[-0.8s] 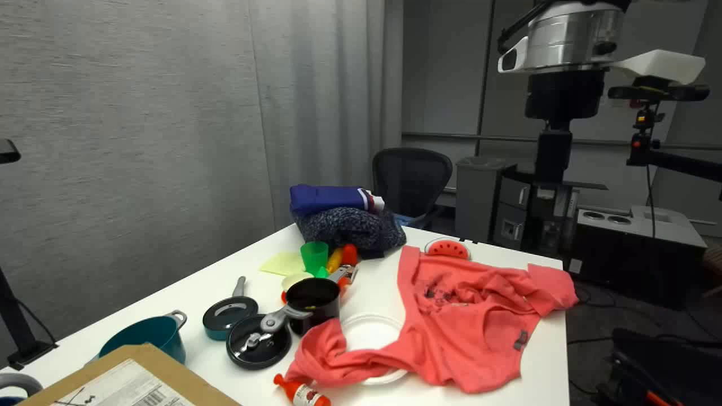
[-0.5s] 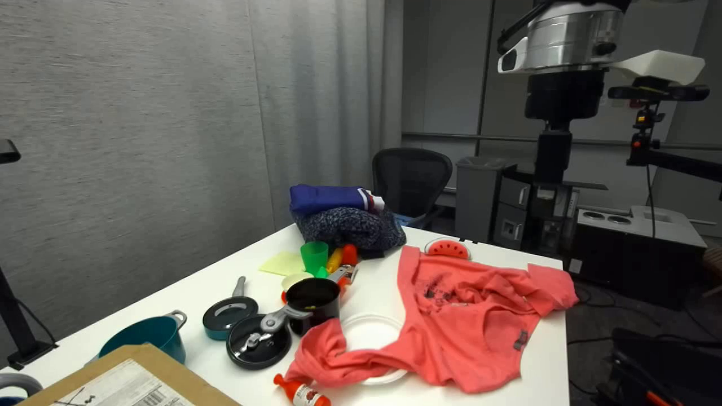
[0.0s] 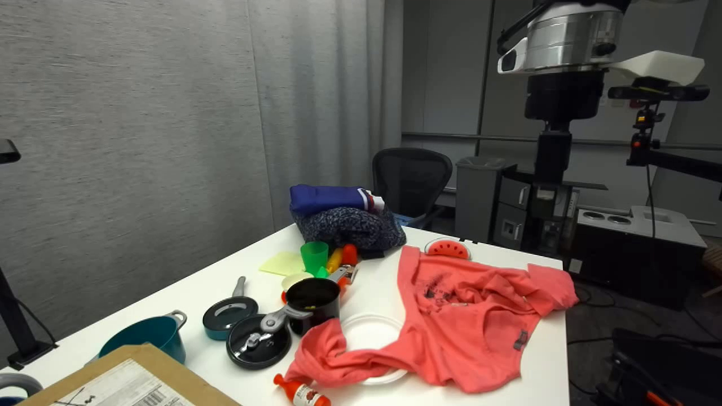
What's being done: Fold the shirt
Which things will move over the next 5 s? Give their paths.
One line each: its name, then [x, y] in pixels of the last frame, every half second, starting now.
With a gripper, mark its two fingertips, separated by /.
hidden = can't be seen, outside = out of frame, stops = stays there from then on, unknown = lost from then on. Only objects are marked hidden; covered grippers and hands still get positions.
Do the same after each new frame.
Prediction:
robot gripper: [541, 218]/[546, 203] [541, 218]/[546, 203] [487, 228]/[502, 211] [429, 238]/[454, 219] [405, 244]/[433, 224] [386, 249]/[418, 230] [351, 273]/[392, 254] [306, 322]/[351, 301] [294, 336]/[340, 315] [293, 339]/[338, 317] [295, 335]/[339, 310]

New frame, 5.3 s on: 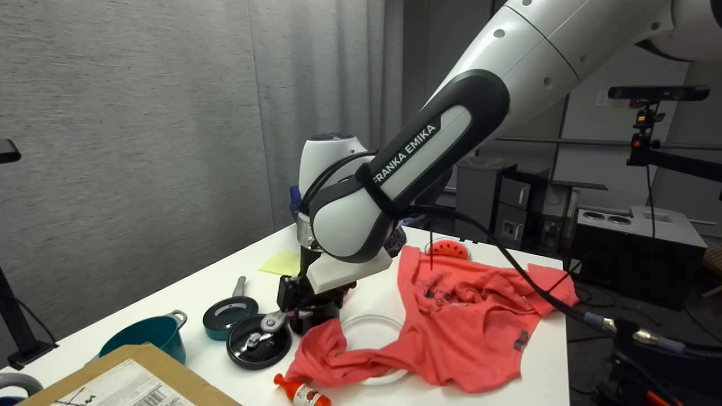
coral red shirt: [453, 319] [453, 319] [453, 319] [453, 319] [456, 318] [462, 315] [472, 309] [478, 309] stops
robot gripper: [294, 333]/[340, 307] [282, 347]/[335, 324] [283, 358]/[332, 338] [294, 353]/[316, 343] [314, 328]/[321, 323] [350, 273]/[356, 269] [407, 221]/[411, 218] [437, 218]/[441, 214] [439, 228]/[444, 225] [433, 237]/[440, 234] [428, 246]/[436, 244]

